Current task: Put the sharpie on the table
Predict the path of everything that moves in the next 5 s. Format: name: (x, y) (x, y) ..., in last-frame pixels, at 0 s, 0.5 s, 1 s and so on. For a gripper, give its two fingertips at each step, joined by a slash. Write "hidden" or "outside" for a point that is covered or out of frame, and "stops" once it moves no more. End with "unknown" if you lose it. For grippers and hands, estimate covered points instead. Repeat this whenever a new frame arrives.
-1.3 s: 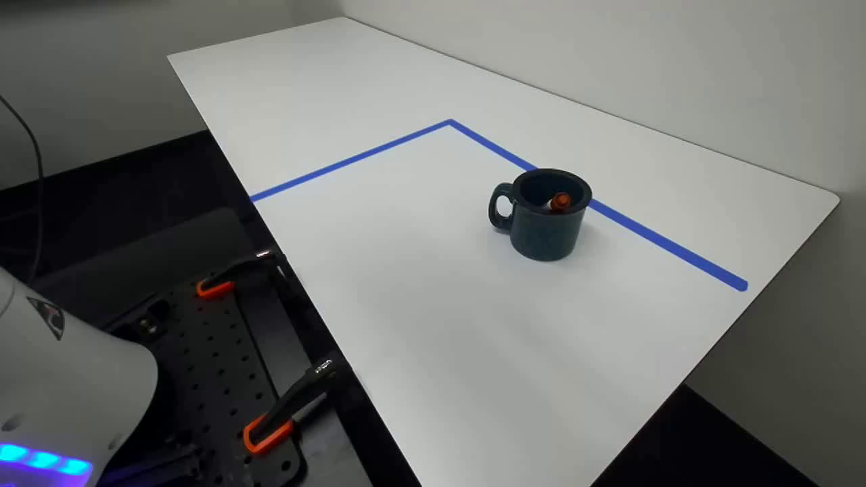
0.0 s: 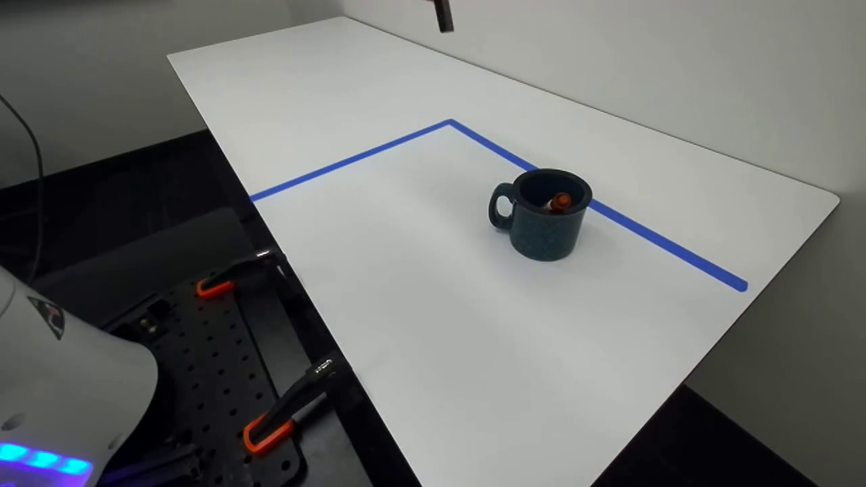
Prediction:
gripper: outside/(454, 31) (579, 96)/(497, 114) (580, 152)/(507, 165) (571, 174)/(515, 182) (559, 187)/(534, 190) (560, 189)/(548, 191) (567, 199)/(545, 202) (560, 202)/(559, 202) (573, 203)/(547, 205) (568, 213)/(547, 215) (564, 212)/(550, 213)

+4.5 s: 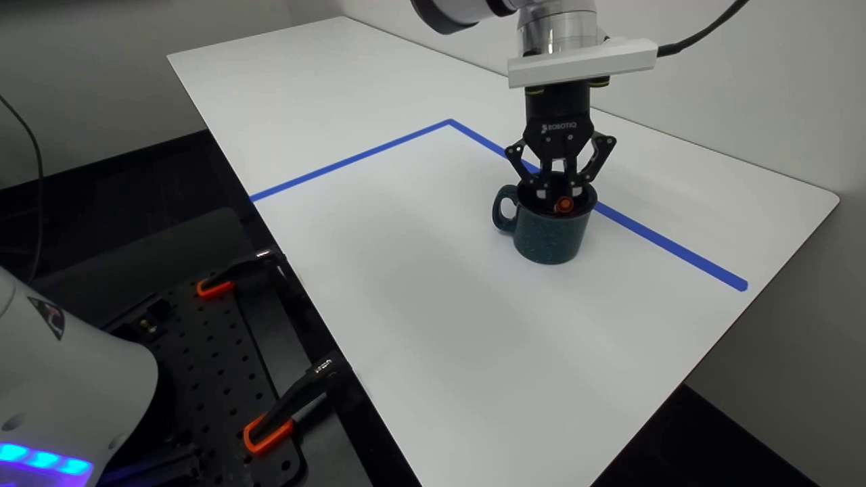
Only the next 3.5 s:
sharpie with orange-brown cap: (558, 218) (558, 213) (558, 169) (541, 140) (470, 160) (452, 181) (454, 212) (454, 230)
gripper: (567, 214)/(549, 215) (564, 211)/(550, 212) (570, 164)/(555, 166) (548, 145)/(532, 147) (479, 168)/(465, 168) (458, 191)/(445, 191) (465, 221)/(453, 221) (477, 224)/(447, 223)

